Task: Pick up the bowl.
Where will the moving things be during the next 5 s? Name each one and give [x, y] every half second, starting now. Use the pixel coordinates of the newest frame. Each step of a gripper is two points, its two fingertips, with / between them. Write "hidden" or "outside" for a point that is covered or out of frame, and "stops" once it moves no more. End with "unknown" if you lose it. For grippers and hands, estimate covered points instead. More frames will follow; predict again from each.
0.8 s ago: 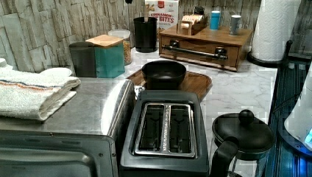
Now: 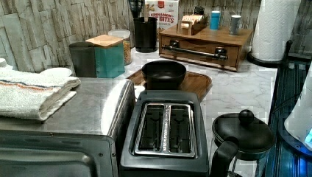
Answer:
black bowl: [164, 75] [164, 75] [164, 75] [164, 75] [164, 75] [164, 75] [164, 75] [164, 75] [165, 75] [164, 71] [161, 64]
robot gripper: [135, 18]/[141, 15] [148, 24]/[161, 23] [162, 30]/[181, 31] [173, 37]/[197, 41] [174, 52]/[199, 56] [175, 61]/[199, 66] [176, 68]/[199, 72] [178, 72]/[198, 77] [182, 76]/[192, 79] [184, 72]/[187, 74] [181, 64]/[184, 65]

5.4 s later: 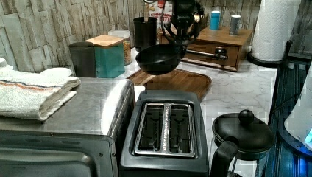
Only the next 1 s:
black bowl: [159, 59] [135, 30] [127, 15]
robot gripper: [179, 57]/[182, 58] [154, 24]/[156, 25] [145, 6]/[148, 7]

